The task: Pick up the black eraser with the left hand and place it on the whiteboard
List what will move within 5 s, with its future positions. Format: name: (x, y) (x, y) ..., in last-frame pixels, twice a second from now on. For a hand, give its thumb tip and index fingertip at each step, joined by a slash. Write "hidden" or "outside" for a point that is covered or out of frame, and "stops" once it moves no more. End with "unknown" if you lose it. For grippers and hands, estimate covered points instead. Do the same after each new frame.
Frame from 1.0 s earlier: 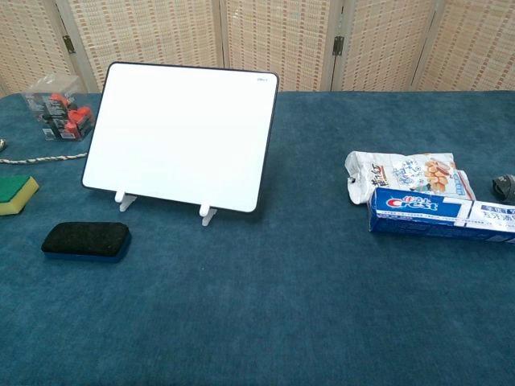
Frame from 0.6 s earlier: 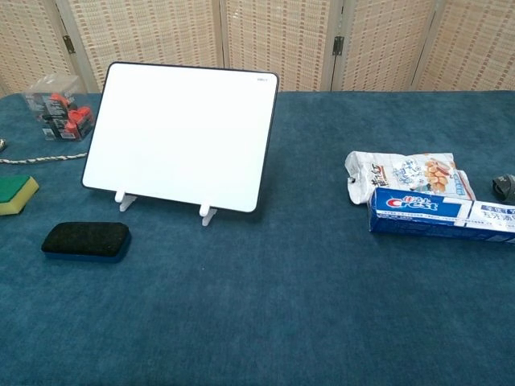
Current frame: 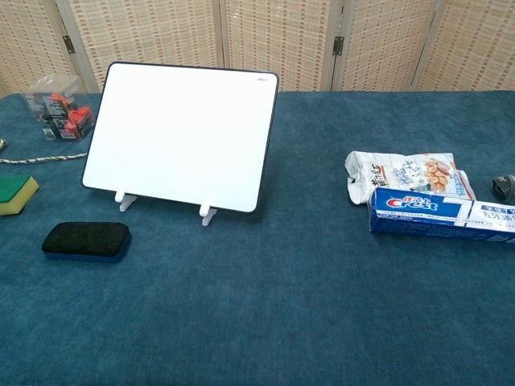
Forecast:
black eraser with blue base: (86, 241) (86, 241) (86, 241) (86, 241) (83, 237) (73, 206) (78, 133) (131, 106) (158, 105) (180, 116) (183, 118)
left robot hand: outside (24, 273)/(63, 205) (85, 252)/(106, 202) (83, 254)/(99, 216) (84, 253)/(94, 220) (77, 223)/(82, 188) (83, 156)/(84, 111) (139, 127)/(138, 87) (165, 122)/(163, 88) (184, 134)/(184, 96) (188, 140)/(193, 80)

